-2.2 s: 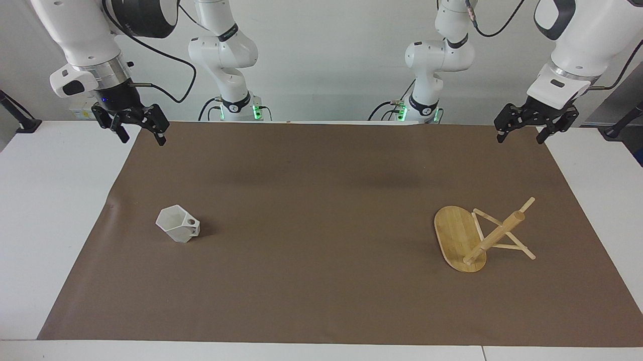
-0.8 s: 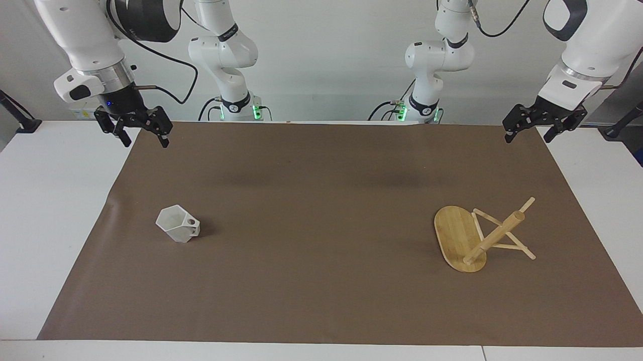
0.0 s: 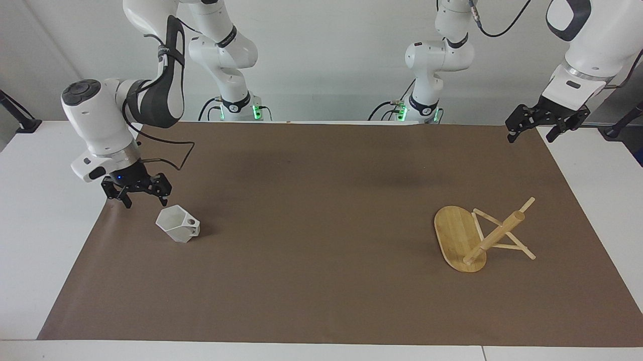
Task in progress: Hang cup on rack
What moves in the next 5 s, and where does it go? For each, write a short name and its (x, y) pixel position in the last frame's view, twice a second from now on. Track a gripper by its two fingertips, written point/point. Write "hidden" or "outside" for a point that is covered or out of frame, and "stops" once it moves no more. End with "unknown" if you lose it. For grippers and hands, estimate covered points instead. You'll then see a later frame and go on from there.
white hexagonal cup: (178, 224) (178, 224) (178, 224) (178, 223) (178, 221) (191, 217) (228, 210) (290, 190) (348, 170) (387, 157) (403, 150)
robot's left gripper: (513, 139)/(549, 138) (513, 139)/(549, 138) (513, 139)/(549, 138) (513, 139)/(549, 138) (513, 139)/(549, 138) (513, 139)/(549, 138) (513, 139)/(549, 138) (513, 139)/(549, 138) (516, 139)/(552, 137) (509, 141)/(543, 139) (505, 145)/(536, 140)
robot's right gripper: (131, 206)/(164, 204) (139, 217)/(171, 215) (145, 221)/(173, 220) (146, 223)/(166, 222) (159, 222)/(161, 222) (169, 219)/(170, 219) (210, 214)/(212, 214) (275, 198)/(276, 198) (325, 182)/(326, 181) (368, 166)/(369, 165) (383, 159)/(384, 158)

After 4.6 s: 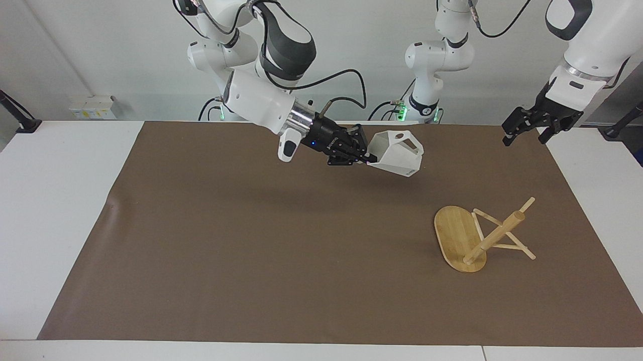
robot's left gripper: (508, 142)/(542, 140) (502, 145)/(532, 141) (495, 144)/(532, 155) (479, 145)/(511, 168) (459, 144)/(482, 171) (440, 149)/(454, 176) (422, 152)/(435, 179) (403, 150)/(414, 177) (399, 149)/(410, 176) (402, 155)/(411, 174) (403, 154)/(412, 173)

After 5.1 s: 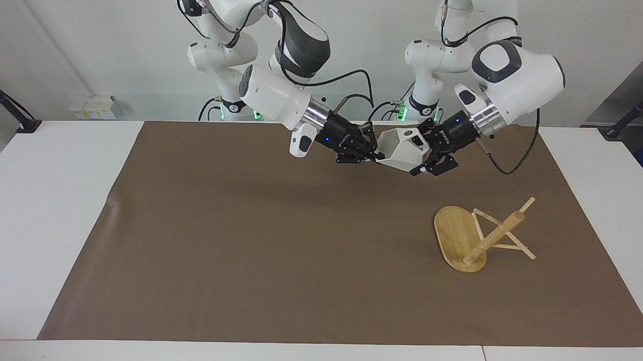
white hexagonal cup: (404, 149) (407, 147) (423, 163) (434, 182) (446, 200) (447, 209) (451, 215) (456, 220) (462, 221) (467, 223) (474, 227)
robot's left gripper: (403, 154)/(412, 173) (406, 152)/(416, 171) (427, 159)/(440, 179) (431, 181)/(449, 199) (438, 191)/(459, 206) (435, 200)/(457, 213) (437, 207)/(459, 218) (439, 210)/(461, 220) (442, 211)/(463, 220) (445, 214)/(465, 221) (451, 218)/(471, 222)
robot's right gripper: (382, 161)/(383, 159) (369, 168)/(389, 151) (359, 173)/(384, 153) (322, 194)/(350, 176) (259, 215)/(292, 200) (192, 205)/(229, 195) (148, 187)/(185, 183) (150, 166)/(184, 167) (148, 159)/(182, 162) (141, 157)/(175, 160) (143, 156)/(176, 159)

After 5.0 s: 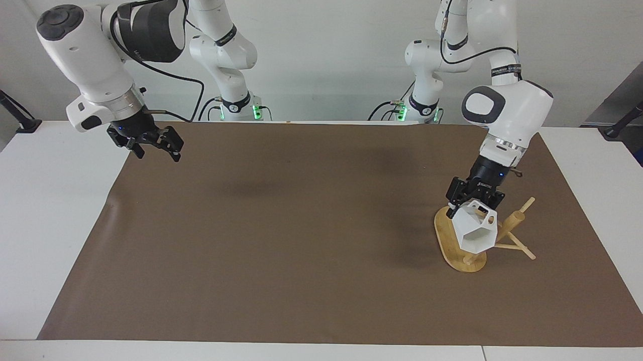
robot's left gripper: (451, 217)/(471, 222) (451, 219)/(468, 222) (450, 220)/(466, 222) (457, 222)/(473, 222) (457, 222)/(475, 222) (466, 217)/(492, 218) (482, 190)/(513, 191) (490, 156)/(526, 158) (494, 141)/(531, 144) stops
robot's right gripper: (143, 156)/(176, 159) (137, 156)/(171, 159) (132, 156)/(165, 160) (129, 156)/(163, 160) (127, 153)/(161, 156) (131, 143)/(166, 146) stops

